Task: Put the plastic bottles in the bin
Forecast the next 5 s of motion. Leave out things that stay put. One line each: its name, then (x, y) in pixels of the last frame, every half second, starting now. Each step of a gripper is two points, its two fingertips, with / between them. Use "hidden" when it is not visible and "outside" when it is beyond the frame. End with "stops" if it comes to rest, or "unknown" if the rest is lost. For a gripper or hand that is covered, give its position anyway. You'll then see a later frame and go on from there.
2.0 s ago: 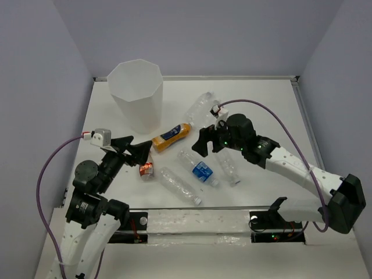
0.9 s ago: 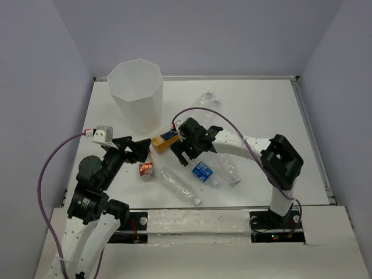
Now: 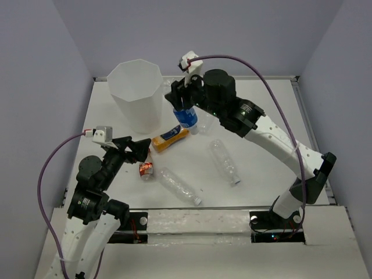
blue-label bottle: (181, 107) (146, 53) hidden (138, 101) (138, 101) (138, 101) (138, 101) (138, 101) hidden (138, 101) (138, 101)
small red-capped bottle: (146, 166) (146, 166) (146, 166) (146, 166) (146, 166) (146, 166) (137, 143) (126, 91) (126, 58) hidden hidden
clear bottle: (180, 186) (180, 186) (180, 186) (180, 186) (180, 186) (180, 186) (181, 185) (185, 183) (184, 168) (177, 137) (165, 98)
robot's left gripper: (131, 136)/(150, 138) (129, 137)/(148, 136) (132, 142)/(150, 138) (138, 152)/(152, 145) (138, 164)/(152, 156) (140, 166)/(152, 159) (136, 155)/(148, 148) (116, 89)/(130, 80) (119, 67)/(135, 60) (109, 56)/(131, 45) (119, 125)/(138, 121)
robot's right gripper: (165, 94)/(175, 86) (134, 40)/(146, 33) (128, 71)/(145, 59) (171, 114)/(183, 102) (181, 156)/(193, 144) (173, 187)/(183, 174) (162, 183)/(173, 171) (164, 181)/(172, 173) (167, 171)/(175, 161) (160, 138)/(170, 127) (146, 81)/(158, 71)

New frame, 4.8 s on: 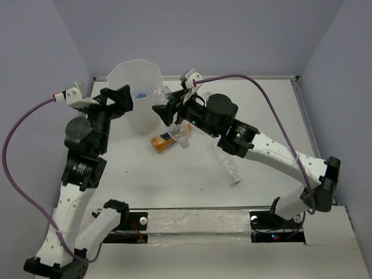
orange bottle: (171, 137) (171, 137) (171, 137) (171, 137) (171, 137) (171, 137) (171, 138) (169, 128) (143, 90) (121, 55) (134, 79)
clear bottle: (173, 117) (156, 75) (144, 61) (135, 102) stops
clear bottle: (225, 162) (225, 162) (225, 162) (225, 162) (225, 162) (225, 162) (225, 162) (226, 162) (227, 164) (224, 166) (215, 134)
robot's left gripper: (108, 91)/(129, 84) (136, 144)/(153, 142) (144, 145)/(160, 143) (146, 140)/(162, 139) (157, 128)/(175, 132) (178, 123)/(192, 132) (178, 130)/(184, 134) (172, 120)/(180, 124) (151, 71)/(162, 71) (109, 43)/(120, 38) (110, 59)/(130, 50)
robot's right gripper: (152, 105)/(164, 95) (138, 57)/(151, 49) (127, 48)/(139, 40) (131, 75)/(145, 65) (196, 107)/(206, 102) (215, 143)/(225, 141) (216, 151)/(231, 148) (211, 147)/(228, 142) (207, 151)/(221, 145) (202, 154)/(214, 148) (197, 132)/(208, 125)

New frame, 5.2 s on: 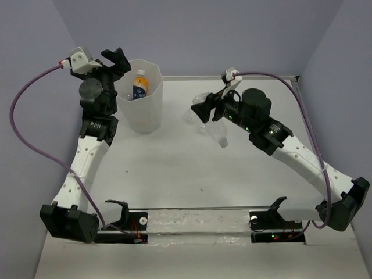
clear bottle: (211, 119) (181, 76) (154, 52) (148, 76) (149, 92) (149, 92) (149, 92) (149, 92) (149, 92) (149, 92) hidden
clear bottle: (198, 107) (198, 107) (198, 107) (198, 107) (198, 107) (198, 107) (198, 107) (198, 107) (199, 105) (205, 92) (179, 45)
clear bottle: (209, 117) (209, 117) (209, 117) (209, 117) (209, 117) (209, 117) (209, 117) (211, 118) (225, 125) (239, 132) (239, 138)
robot's left gripper: (98, 59)/(118, 48) (112, 114)/(131, 109) (126, 138)/(145, 135) (128, 138)/(147, 136) (132, 135)/(151, 133) (177, 108)/(195, 109) (198, 94)/(215, 97) (193, 97)/(209, 101) (192, 102)/(204, 104) (200, 93)/(213, 95) (180, 46)/(196, 46)
robot's right gripper: (191, 106)/(203, 98) (163, 59)/(176, 50) (140, 34)/(151, 24) (134, 61)/(144, 54) (151, 58)/(167, 51) (226, 103)/(231, 104) (231, 132)/(236, 133) (227, 135)/(233, 136) (218, 125)/(231, 129) (230, 112)/(245, 118) (242, 116)/(259, 122)

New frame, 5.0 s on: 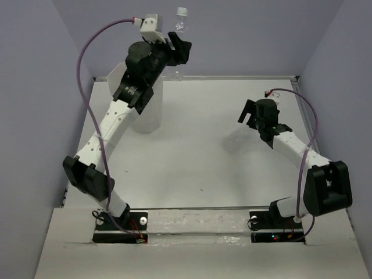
clear bottle: (179, 45) (138, 54) (121, 52) (121, 55) (125, 66) (128, 79) stops
clear bottle: (239, 138) (233, 129) (231, 122) (232, 116) (235, 111) (239, 106) (240, 112) (219, 113) (177, 95) (152, 70) (144, 78)
robot's left gripper: (174, 42)/(189, 42) (126, 53)/(142, 49) (111, 50)/(127, 45) (110, 52)/(127, 47) (116, 65)/(132, 61) (113, 70)/(133, 64) (105, 66)/(126, 58) (123, 113)/(142, 111) (121, 143)/(139, 136) (119, 147)/(137, 139) (119, 148)/(136, 140)
robot's right gripper: (242, 116)/(260, 122) (241, 134)/(257, 141) (236, 122)/(251, 131) (236, 120)/(250, 129) (232, 99)/(249, 97) (223, 101)/(234, 92) (220, 108)/(228, 100) (214, 120)/(220, 115) (156, 87)/(163, 77) (130, 47)/(137, 42) (129, 63)/(136, 58)

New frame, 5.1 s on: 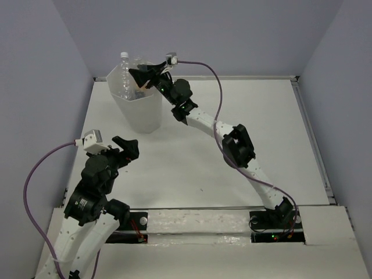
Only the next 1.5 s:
robot's left gripper: (118, 148)/(136, 140) (116, 148)/(133, 139) (115, 144)/(133, 137) (114, 124)/(132, 121)
robot's right gripper: (129, 69)/(137, 65) (126, 75)/(140, 67) (131, 58)/(149, 52) (187, 95)/(205, 85)

